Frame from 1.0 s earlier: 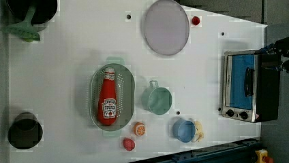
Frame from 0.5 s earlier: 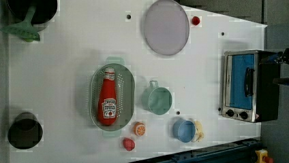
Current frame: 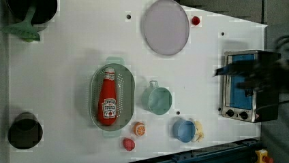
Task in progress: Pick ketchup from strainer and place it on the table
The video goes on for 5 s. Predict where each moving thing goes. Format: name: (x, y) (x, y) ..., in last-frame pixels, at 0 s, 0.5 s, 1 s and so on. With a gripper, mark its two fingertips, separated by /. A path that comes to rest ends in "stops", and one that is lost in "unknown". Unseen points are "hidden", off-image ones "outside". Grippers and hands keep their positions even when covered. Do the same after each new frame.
red ketchup bottle: (107, 98) (107, 98) (107, 98) (107, 98) (107, 98) (107, 97) (122, 85) (149, 66) (176, 47) (207, 43) (238, 54)
black robot gripper: (214, 74)/(237, 86) (141, 113)/(156, 115) (116, 114)/(126, 117) (98, 113)/(110, 115) (96, 115)/(111, 115) (97, 114)/(111, 114) (111, 102)/(124, 102) (136, 84)/(149, 84) (161, 65)/(173, 65) (192, 58)/(205, 57) (226, 63)/(237, 61)

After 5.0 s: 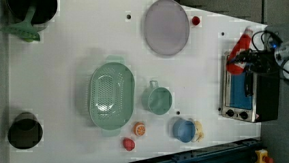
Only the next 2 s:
red ketchup bottle: (239, 53) (218, 65) (198, 71) (192, 72) (192, 72)
black robot gripper: (228, 62)/(239, 60) (208, 74)/(217, 73) (192, 78)/(202, 77) (204, 65)/(217, 74) (232, 46)/(246, 59)

